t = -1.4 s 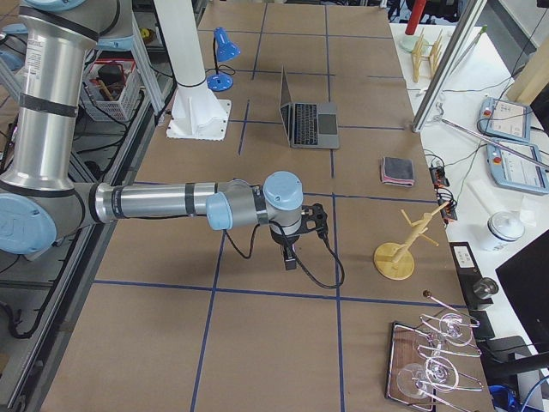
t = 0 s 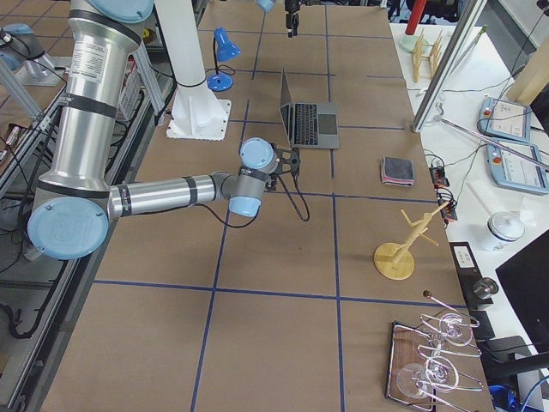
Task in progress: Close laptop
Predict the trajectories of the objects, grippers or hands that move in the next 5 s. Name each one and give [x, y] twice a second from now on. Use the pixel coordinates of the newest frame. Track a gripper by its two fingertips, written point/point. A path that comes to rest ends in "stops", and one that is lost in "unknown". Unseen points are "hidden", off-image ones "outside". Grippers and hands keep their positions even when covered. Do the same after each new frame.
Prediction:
robot's left gripper: [294, 43]/[289, 44] [283, 64]/[279, 64] [272, 78]/[268, 77] [272, 81]/[271, 81] [273, 80]/[273, 80] [275, 79]/[275, 79] [280, 77]/[280, 77] [280, 77]/[280, 77] [281, 78]/[281, 78] [281, 78]/[281, 78] [286, 79]/[286, 79]
robot's right gripper: [275, 157]/[275, 181] [264, 136]/[264, 159] [257, 126]/[257, 145] [256, 121]/[256, 124] [261, 111]/[261, 111] [263, 110]/[263, 110] [270, 107]/[270, 107] [277, 108]/[277, 108] [282, 113]/[282, 113] [286, 112]/[286, 112] [293, 115]/[293, 115]

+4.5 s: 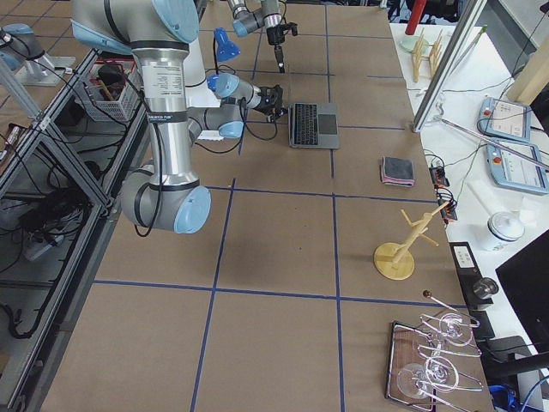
robot's left gripper: [281, 78]/[281, 78] [286, 79]/[286, 79] [293, 82]/[293, 82] [302, 87]/[302, 87] [309, 96]/[309, 96] [315, 107]/[315, 107] [317, 110]/[318, 110] [315, 98]/[318, 102] [306, 73]/[308, 81] [299, 44]/[296, 54] [303, 10]/[298, 19]
robot's right gripper: [286, 112]/[286, 112] [293, 115]/[293, 115] [300, 117]/[300, 117] [307, 122]/[307, 122] [314, 133]/[314, 133] [318, 140]/[318, 140] [318, 142]/[317, 143] [316, 134]/[312, 147] [309, 136]/[306, 151] [304, 158]/[307, 175] [297, 204]/[305, 226]

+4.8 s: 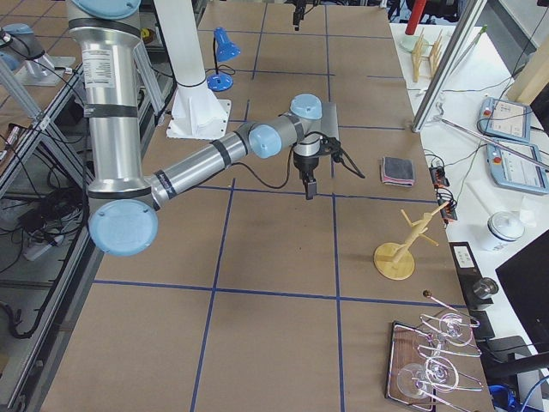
robot's left gripper: [301, 26]/[296, 35] outside/[298, 5] outside/[291, 3] stops
robot's right gripper: [302, 182]/[309, 201] [287, 230]/[297, 255] [275, 252]/[282, 280] [272, 254]/[278, 283] [271, 254]/[277, 283] stops

